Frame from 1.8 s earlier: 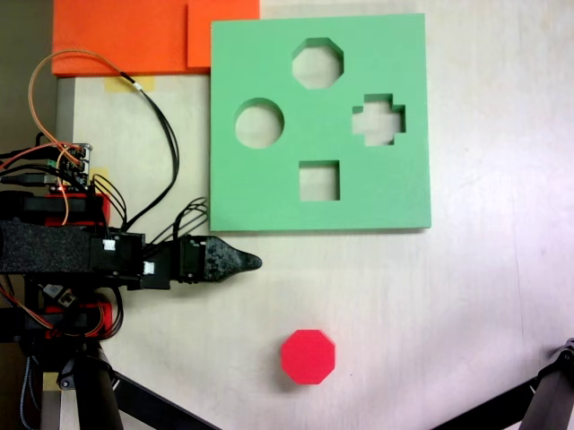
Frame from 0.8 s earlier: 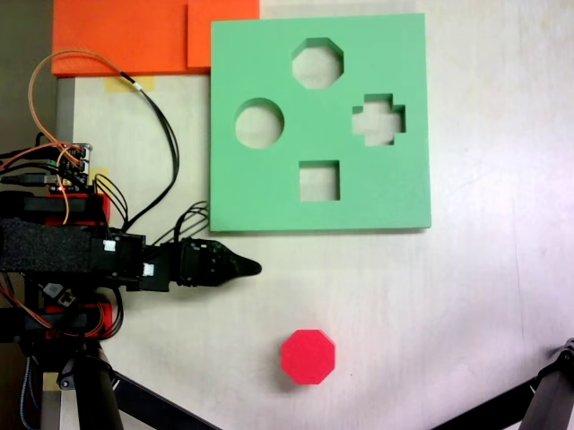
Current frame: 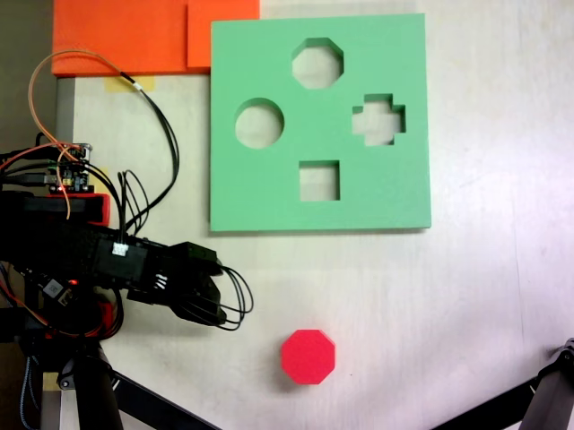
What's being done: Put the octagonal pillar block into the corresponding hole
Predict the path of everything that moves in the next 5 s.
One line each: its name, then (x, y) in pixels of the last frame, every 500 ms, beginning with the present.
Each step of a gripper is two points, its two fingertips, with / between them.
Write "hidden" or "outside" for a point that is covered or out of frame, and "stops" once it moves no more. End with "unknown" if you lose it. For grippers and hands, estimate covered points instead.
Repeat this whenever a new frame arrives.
red octagonal pillar block: (308, 356) (308, 356) (308, 356) (308, 356) (309, 355) (306, 355) (294, 349) (300, 292) (300, 182) (302, 88) (310, 59)
black robot gripper: (220, 321)/(218, 275) (253, 358)/(257, 283) (283, 391)/(294, 303) (305, 398)/(313, 316) (305, 388)/(314, 322) (302, 382)/(310, 328) (285, 377)/(292, 320) (283, 321)/(292, 261) (282, 209)/(295, 153) (283, 113)/(299, 60) (288, 87)/(307, 33)

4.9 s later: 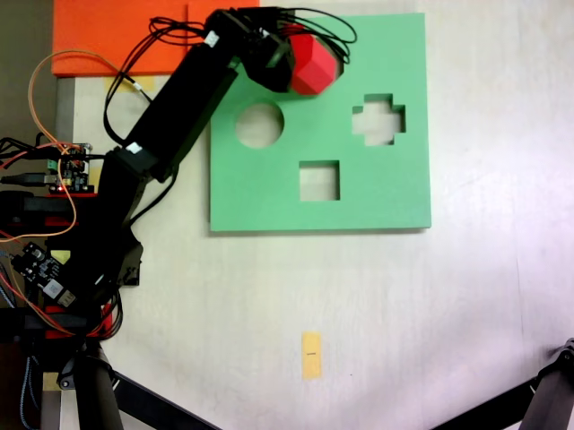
red octagonal pillar block: (309, 60) (311, 53) (312, 49) (314, 50) (316, 51) (320, 50) (322, 51) (321, 47) (320, 50) stops
black robot gripper: (287, 89)/(307, 34) (293, 83)/(308, 28) (299, 79)/(310, 24) (305, 81)/(311, 25) (312, 83)/(312, 26) (319, 81)/(315, 24) (326, 79)/(314, 23) (326, 75)/(311, 20) (325, 76)/(311, 21) stops

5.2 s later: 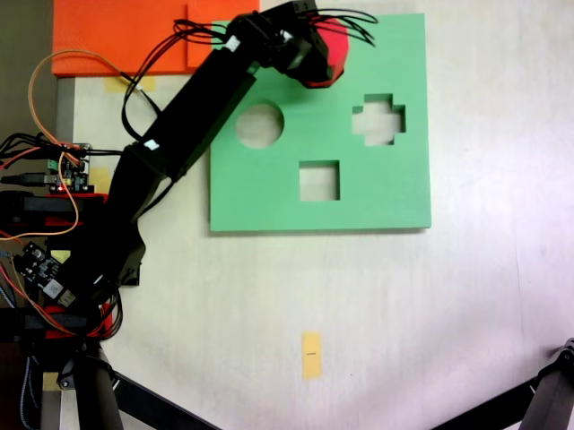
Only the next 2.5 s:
black robot gripper: (327, 79)/(313, 24) (324, 84)/(311, 28) (319, 92)/(306, 24) (324, 148)/(282, 83) (299, 275)/(272, 234) (275, 262)/(265, 250)

